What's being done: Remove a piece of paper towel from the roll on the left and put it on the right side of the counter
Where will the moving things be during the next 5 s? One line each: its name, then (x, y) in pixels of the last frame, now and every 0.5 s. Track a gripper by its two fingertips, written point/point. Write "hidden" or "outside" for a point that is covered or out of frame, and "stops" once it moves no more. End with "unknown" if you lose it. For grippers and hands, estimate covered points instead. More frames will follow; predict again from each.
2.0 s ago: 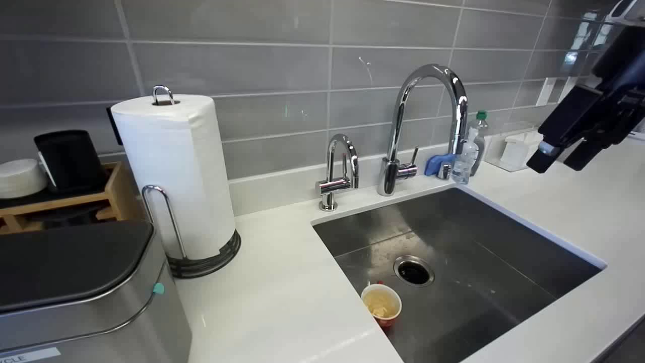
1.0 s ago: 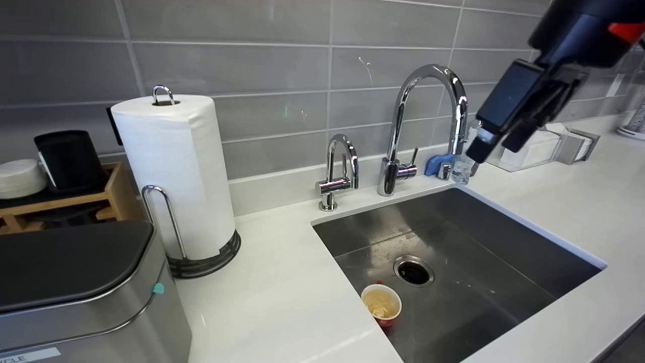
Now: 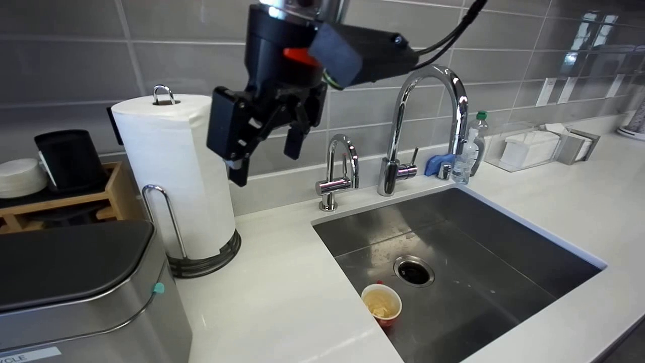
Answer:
white paper towel sheet: (195, 186) (195, 186) (195, 186) (195, 186) (182, 189) (172, 192) stops
paper towel roll on metal holder: (181, 184) (181, 184) (181, 184) (181, 184) (174, 185) (168, 187) stops
gripper: (289, 156)/(241, 180) (243, 162)/(192, 187) (229, 147)/(184, 168) (210, 151)/(163, 170) (192, 154)/(145, 169) (175, 163)/(132, 176) (162, 170)/(117, 184) (144, 157)/(102, 172) (148, 169)/(129, 176) (135, 174)/(134, 174) (148, 170)/(148, 170)

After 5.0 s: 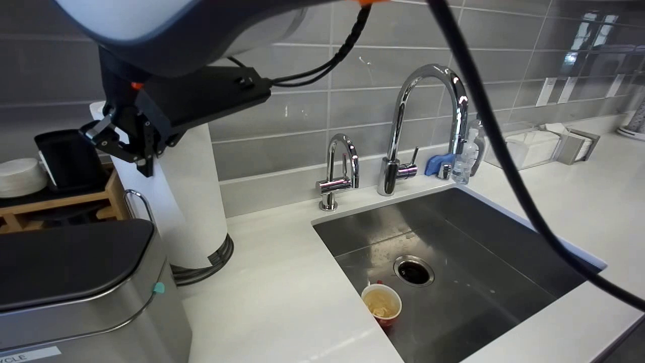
white paper towel sheet: (169, 195) (179, 197) (189, 198) (197, 204) (205, 211) (219, 222) (233, 231) (249, 238) (261, 254) (275, 263) (302, 257)
gripper: (148, 170)/(148, 170) (172, 164)/(172, 164) (199, 175)/(198, 176) (224, 186)/(223, 186) (242, 204)/(241, 204) (259, 243)/(258, 243) (285, 263)/(285, 263) (301, 259)/(301, 259) (318, 268)/(318, 269) (333, 266)/(333, 266) (340, 247)/(339, 247)

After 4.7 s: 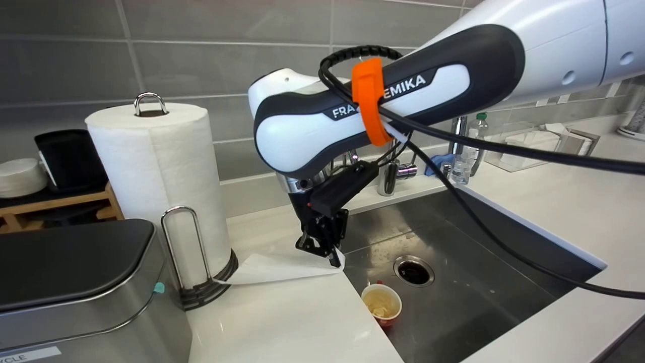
white paper towel sheet: (283, 267) (311, 252) (339, 238) (376, 223) (445, 210) (515, 197) (567, 190) (591, 192) (572, 183) (537, 174) (532, 159)
gripper: (338, 263)/(338, 263) (341, 237)/(341, 237) (360, 216)/(359, 217) (401, 188)/(400, 188) (472, 155)/(472, 155) (553, 149)/(552, 150) (608, 158)/(608, 159) (611, 161)/(610, 161) (599, 148)/(598, 148) (558, 130)/(558, 129) (551, 125)/(551, 124)

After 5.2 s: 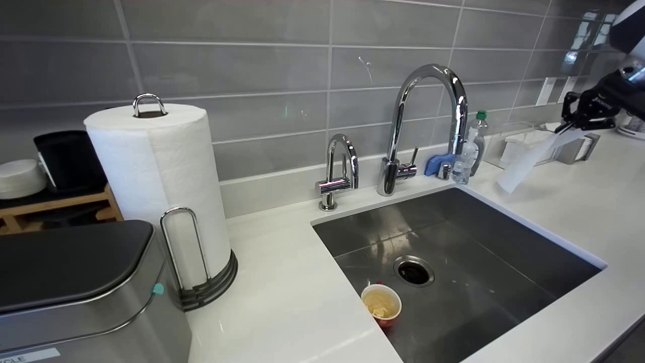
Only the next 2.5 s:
white paper towel sheet: (534, 157) (535, 180) (545, 184) (555, 187) (547, 187) (539, 187)
gripper: (557, 133)/(557, 133) (575, 173)/(575, 173) (599, 185)/(594, 183) (636, 178)/(606, 170) outside/(622, 165) outside/(634, 160)

